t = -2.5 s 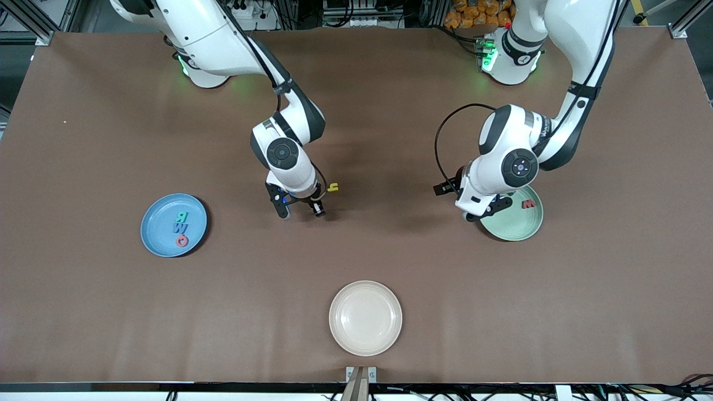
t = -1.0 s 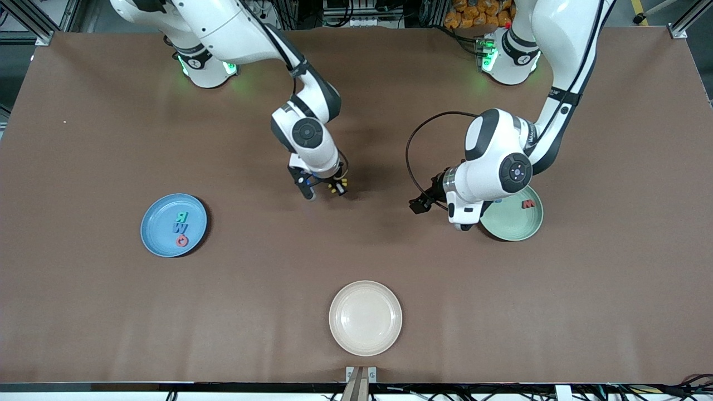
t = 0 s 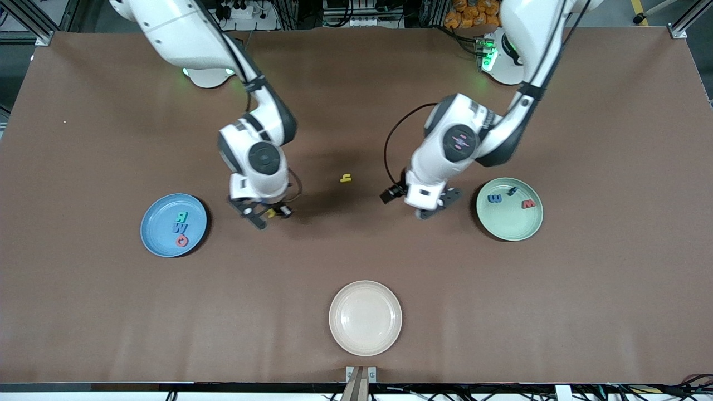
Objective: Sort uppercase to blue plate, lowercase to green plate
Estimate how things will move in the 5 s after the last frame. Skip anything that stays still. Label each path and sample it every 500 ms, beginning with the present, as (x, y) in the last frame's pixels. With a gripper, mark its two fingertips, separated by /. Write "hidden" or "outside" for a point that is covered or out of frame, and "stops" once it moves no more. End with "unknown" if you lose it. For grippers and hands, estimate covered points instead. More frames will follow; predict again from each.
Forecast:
yellow uppercase letter H: (270, 213) (198, 234) (172, 239) stops
robot's left gripper: (387, 200)/(411, 184) (369, 207)/(398, 202) (336, 198)/(364, 197) (336, 195)/(359, 195) (334, 188)/(355, 187) (337, 183)/(357, 182) (340, 178)/(355, 178) (343, 180)/(353, 180) (344, 181)/(353, 180) (347, 179)/(356, 179) (358, 177)/(367, 177)
robot's right gripper: (267, 206)/(275, 213) (190, 227)/(200, 232) (153, 226)/(173, 234) (146, 223)/(177, 234) (137, 221)/(167, 232) (138, 218)/(168, 229) (138, 217)/(168, 229) (139, 217)/(168, 228) (140, 216)/(169, 227) stops

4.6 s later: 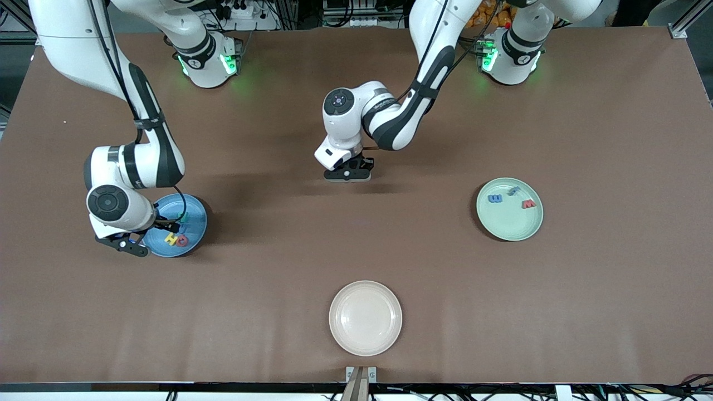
robot's left gripper: (347, 178)/(357, 178) (369, 180)/(379, 180) (419, 196)/(429, 196) (488, 200)/(498, 202) (520, 179)/(530, 181) (518, 186)/(528, 188) (517, 190)/(529, 193) (510, 188)/(539, 195) (518, 202)/(549, 204) (547, 201)/(583, 199) (599, 182)/(641, 179)
robot's right gripper: (140, 215)/(170, 227) (143, 210)/(174, 219) (126, 198)/(161, 203) (102, 175)/(143, 174) (64, 156)/(112, 152) (70, 147)/(117, 141) (61, 149)/(108, 143) (50, 150)/(95, 145) (40, 149)/(86, 146) stops

